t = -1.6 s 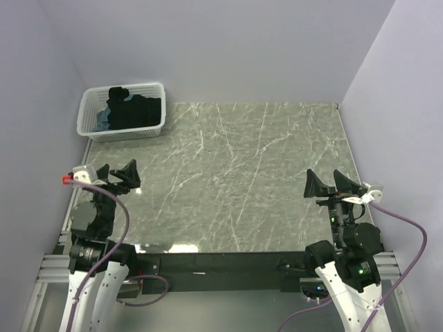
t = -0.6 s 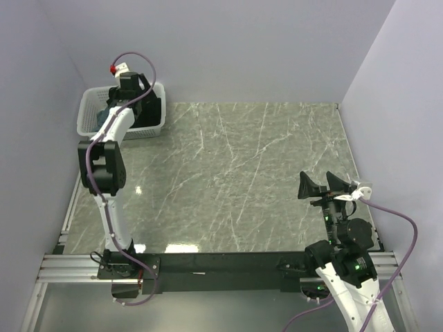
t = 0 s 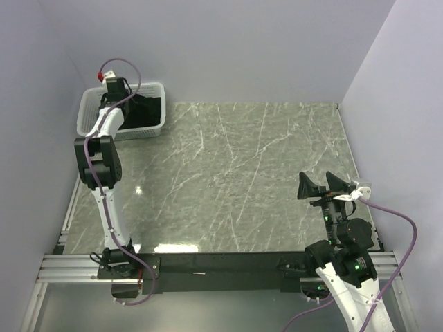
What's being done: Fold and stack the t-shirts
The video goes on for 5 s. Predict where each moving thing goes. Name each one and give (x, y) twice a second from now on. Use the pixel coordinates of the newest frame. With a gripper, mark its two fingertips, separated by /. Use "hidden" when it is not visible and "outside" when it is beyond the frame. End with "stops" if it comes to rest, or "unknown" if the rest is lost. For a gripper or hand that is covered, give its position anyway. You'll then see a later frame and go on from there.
black t-shirt: (134, 110) (172, 105) (210, 101) (220, 129) (197, 180) (197, 180) (200, 177) (207, 171) (234, 160) (242, 157) (242, 157)
robot's left gripper: (130, 104)/(130, 104) (126, 31)/(126, 31) (201, 6)/(201, 6) (176, 74)/(177, 74) (118, 163)/(138, 153) (124, 169)/(145, 161) (125, 168)/(146, 161) (126, 168)/(146, 161) (128, 169)/(148, 162) (163, 179)/(179, 174) (191, 166)/(204, 164)
robot's right gripper: (302, 171)/(325, 170) (300, 171)/(323, 169) (306, 161)/(330, 160) (295, 162)/(318, 161) (260, 172)/(280, 172) (221, 174)/(237, 172) (200, 164)/(214, 166) (216, 157)/(216, 157) (282, 119)/(295, 127) (246, 168)/(260, 168) (256, 193)/(270, 194)

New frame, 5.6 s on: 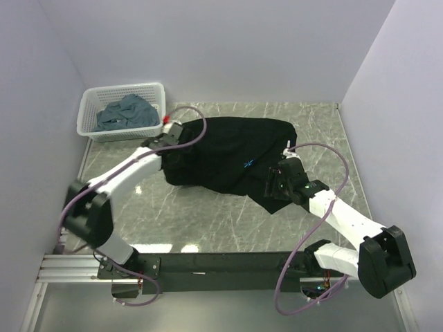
black t-shirt: (236, 157) (228, 160) (228, 160) (228, 160) (228, 160) (224, 161) (222, 162) (221, 163) (221, 163) (221, 162) (237, 121)
robot's left gripper: (172, 165)/(172, 165) (132, 189)/(154, 183) (141, 201)/(157, 189) (147, 210)/(155, 194) (146, 201)/(147, 198) (129, 185)/(129, 185) (127, 181)/(127, 181) (127, 180)/(127, 180) (127, 181)/(127, 181) (128, 180)/(128, 180) (130, 99)/(130, 99)
robot's right gripper: (265, 191)/(279, 193) (273, 190)/(287, 193) (269, 188)/(282, 192) (264, 188)/(277, 192) (264, 189)/(276, 192) (275, 188)/(289, 193) (292, 195)/(303, 201) (295, 193)/(305, 199) (293, 192)/(300, 196) (299, 191)/(299, 191) (365, 87)/(365, 87)

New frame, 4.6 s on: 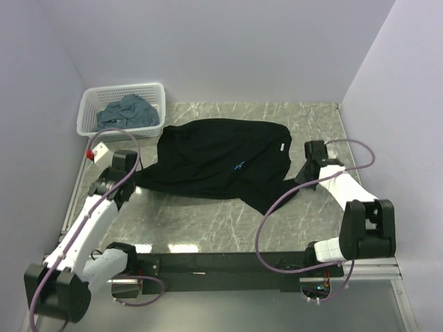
black t-shirt: (221, 161) (239, 116) (245, 164) (239, 199) (220, 205) (216, 202) (216, 204) (214, 205) (213, 206) stops
robot's left gripper: (128, 176)/(128, 176) (127, 89)/(127, 89) (36, 88)/(36, 88) (74, 90)/(74, 90) (145, 131)/(145, 131) (156, 135)/(156, 135) (152, 135)/(152, 135) (150, 132)/(150, 132) (146, 130)/(146, 130) (145, 130)/(145, 130) (142, 126)/(142, 126)
robot's right gripper: (301, 185)/(301, 185) (378, 81)/(378, 81) outside outside (326, 113)/(326, 113) (309, 118)/(309, 118) (310, 126)/(310, 126) (302, 147)/(302, 147) (306, 160)/(306, 160) (302, 173)/(302, 173) (301, 183)/(301, 183)

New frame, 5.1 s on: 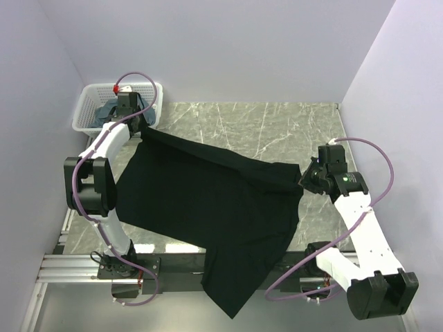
black t-shirt: (211, 207) (210, 208) (210, 208) (209, 208) (208, 208) (209, 208) (232, 192) (242, 184) stops
robot's left gripper: (142, 126)/(142, 126) (139, 138)/(139, 138) (138, 142)/(138, 142) (126, 152)/(142, 144) (118, 170)/(139, 159) (117, 170)/(138, 160) (118, 169)/(138, 160) (123, 171)/(144, 161) stops
robot's right gripper: (300, 184)/(300, 184) (293, 199)/(293, 199) (285, 213)/(285, 213) (281, 200)/(293, 207) (293, 189)/(303, 197) (300, 186)/(300, 186) (317, 149)/(317, 149) (318, 143)/(329, 148) (276, 187)/(284, 189) (258, 221)/(262, 221) (262, 237)/(266, 237)

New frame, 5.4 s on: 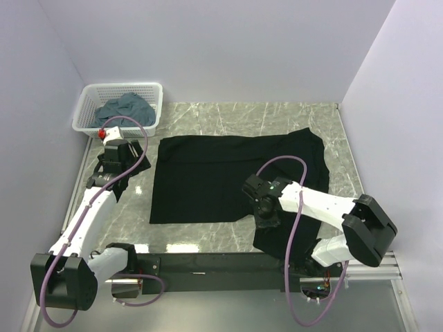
robot's left gripper: (124, 169)/(145, 160) (124, 169)/(145, 160) (125, 170)/(146, 161) (142, 180)/(161, 170) (152, 199)/(162, 192) (154, 206)/(157, 202) (144, 206)/(155, 193) (152, 172)/(166, 160) (155, 160)/(169, 151) (150, 160)/(165, 152) (147, 159)/(163, 151)
robot's right gripper: (260, 231)/(264, 231) (260, 229)/(263, 229) (270, 239)/(273, 239) (296, 167)/(302, 172) (298, 178)/(303, 184) (301, 180)/(305, 186) (303, 182)/(308, 187) (293, 180)/(299, 187) (296, 182)/(302, 189) (292, 177)/(298, 185) (288, 156)/(294, 164)

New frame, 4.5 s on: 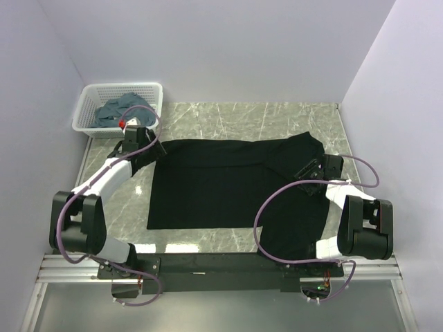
robot's right gripper: (292, 177)/(298, 185) (288, 154)/(294, 162) (292, 159)/(299, 167) (293, 182)/(299, 189) (293, 177)/(297, 183) (296, 162)/(296, 162) (292, 146)/(295, 151) (289, 156)/(293, 161) (284, 162)/(288, 167) (286, 163)/(287, 165) (288, 165)/(288, 165)

